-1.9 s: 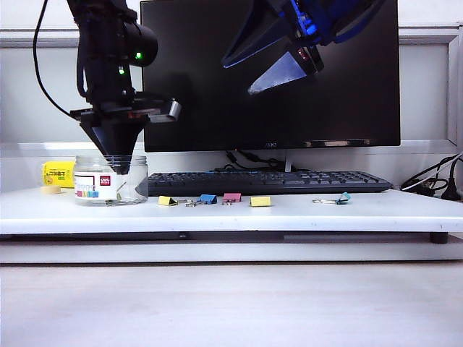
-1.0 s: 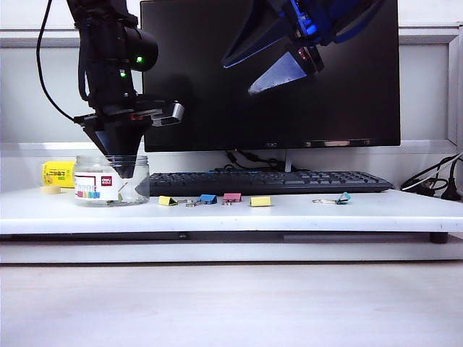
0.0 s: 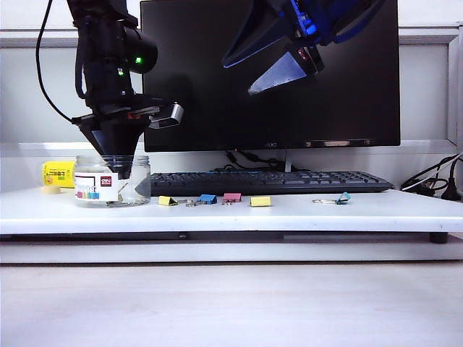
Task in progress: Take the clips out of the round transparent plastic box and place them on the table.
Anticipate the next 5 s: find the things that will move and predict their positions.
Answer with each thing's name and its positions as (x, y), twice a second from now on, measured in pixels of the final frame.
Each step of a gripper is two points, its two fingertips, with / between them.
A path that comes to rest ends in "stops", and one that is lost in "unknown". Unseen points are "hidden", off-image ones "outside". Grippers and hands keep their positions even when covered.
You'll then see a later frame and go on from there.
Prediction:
robot's left gripper: (123, 180)/(127, 180) (126, 188)/(131, 187) (126, 194)/(130, 193) (125, 200)/(126, 200) (123, 198)/(125, 198) (123, 186)/(125, 186) (125, 175)/(130, 175) (128, 175)/(133, 174) (119, 175)/(125, 173) (106, 174)/(112, 171) (103, 159)/(109, 155)
robot's right gripper: (224, 64)/(248, 91) (224, 64)/(248, 91) (224, 64)/(248, 91) (224, 64)/(248, 91) (224, 64)/(248, 91) (220, 80)/(245, 105) (213, 65)/(236, 93) (210, 71)/(233, 100) (208, 79)/(232, 107) (195, 90)/(218, 120) (173, 113)/(196, 144)

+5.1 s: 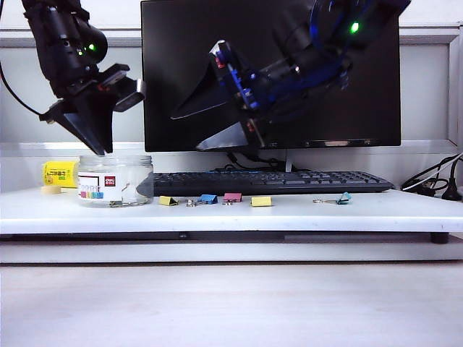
round transparent plastic box: (115, 181) (115, 181) (115, 181) (115, 181) (113, 181) (112, 181) (112, 182) (111, 182) (115, 183) (125, 182) (131, 182)
yellow binder clip: (115, 199) (115, 199) (115, 199) (115, 199) (114, 199) (114, 199) (114, 199) (114, 199) (127, 200) (143, 200) (151, 199)
robot's left gripper: (103, 157)/(110, 154) (106, 148)/(113, 144) (105, 154)/(111, 149) (110, 156)/(117, 152) (102, 168)/(108, 164) (112, 166)/(118, 162) (118, 166)/(125, 162) (115, 184)/(122, 180) (116, 184)/(122, 180) (130, 179)/(136, 174) (145, 169)/(151, 163)
robot's right gripper: (172, 115)/(195, 145) (166, 98)/(188, 130) (154, 106)/(176, 137) (147, 149)/(171, 179) (134, 138)/(158, 168) (136, 141)/(161, 170) (138, 145)/(165, 172) (142, 151)/(169, 176) (151, 157)/(180, 177) (166, 157)/(193, 177) (166, 155)/(193, 175)

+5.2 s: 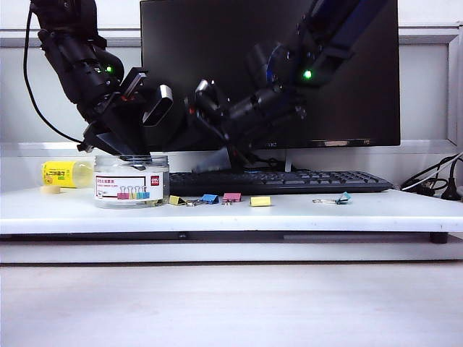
round transparent plastic box: (132, 182) (129, 182) (125, 182) (125, 182) (126, 182) (121, 183) (112, 183) (112, 183) (112, 183) (114, 183) (116, 184)
yellow binder clip: (152, 199) (148, 199) (143, 200) (143, 200) (143, 200) (137, 201) (126, 202) (126, 202) (126, 202) (128, 202) (130, 203)
robot's left gripper: (145, 169)/(150, 163) (143, 171)/(148, 165) (145, 181)/(150, 176) (146, 181)/(151, 175) (148, 182)/(153, 177) (144, 183)/(148, 178) (134, 138)/(138, 134) (128, 151)/(133, 149) (117, 163)/(122, 160) (127, 163)/(133, 160) (132, 167)/(138, 164)
robot's right gripper: (164, 149)/(191, 170) (176, 117)/(203, 144) (197, 135)/(224, 162) (194, 116)/(215, 149) (190, 104)/(209, 143) (190, 105)/(209, 143) (189, 104)/(208, 143) stops

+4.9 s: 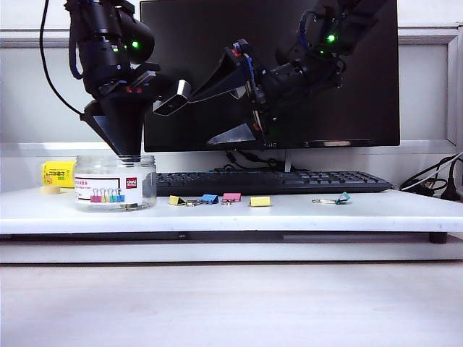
robot's left gripper: (132, 166)/(138, 163) (128, 181)/(134, 179) (131, 182)/(137, 179) (138, 180)/(144, 176) (143, 178)/(149, 175) (141, 180)/(147, 176) (140, 192)/(145, 189) (146, 191)/(146, 190) (141, 192)/(142, 192) (145, 180)/(148, 178) (143, 180)/(147, 177)
robot's right gripper: (189, 101)/(206, 141) (223, 92)/(239, 130) (259, 61)/(274, 97) (251, 59)/(265, 98) stops

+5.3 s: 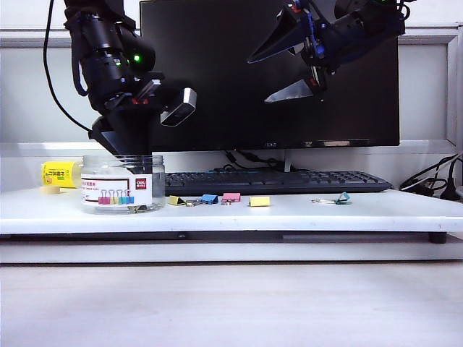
round transparent plastic box: (123, 184) (123, 184) (113, 185) (104, 185) stops
yellow binder clip: (137, 205) (137, 205) (135, 203) (129, 201) (122, 189) (110, 164) (114, 116) (149, 101) (174, 125) (197, 155) (210, 188)
robot's left gripper: (145, 179)/(150, 176) (146, 192)/(152, 188) (150, 190)/(150, 190) (136, 190)/(136, 190) (131, 181)/(132, 181) (125, 161)/(125, 161) (119, 95)/(120, 95) (153, 89)/(153, 89) (174, 117)/(174, 117) (203, 138)/(203, 138) (212, 178)/(212, 178)
robot's right gripper: (250, 62)/(265, 100) (250, 62)/(265, 100) (250, 62)/(265, 100) (249, 62)/(265, 100) (249, 62)/(265, 100) (249, 62)/(265, 100) (248, 62)/(264, 100) (249, 64)/(265, 101) (266, 25)/(282, 64) (275, 5)/(292, 44) (275, 6)/(292, 46)

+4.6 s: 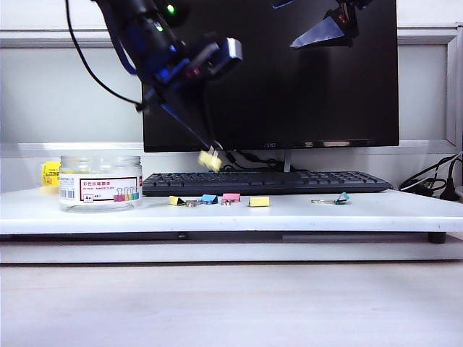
yellow binder clip: (210, 160) (212, 193) (218, 196) (224, 200) stops
robot's left gripper: (213, 146)/(213, 146) (217, 178)/(217, 178) (225, 189)/(226, 188) (214, 190)/(228, 185) (183, 104)/(198, 99) outside outside outside outside outside outside
robot's right gripper: (275, 6)/(292, 45) (275, 6)/(292, 45) (276, 7)/(292, 45) (276, 7)/(292, 45) (276, 7)/(292, 45) outside outside outside outside outside (428, 14)/outside

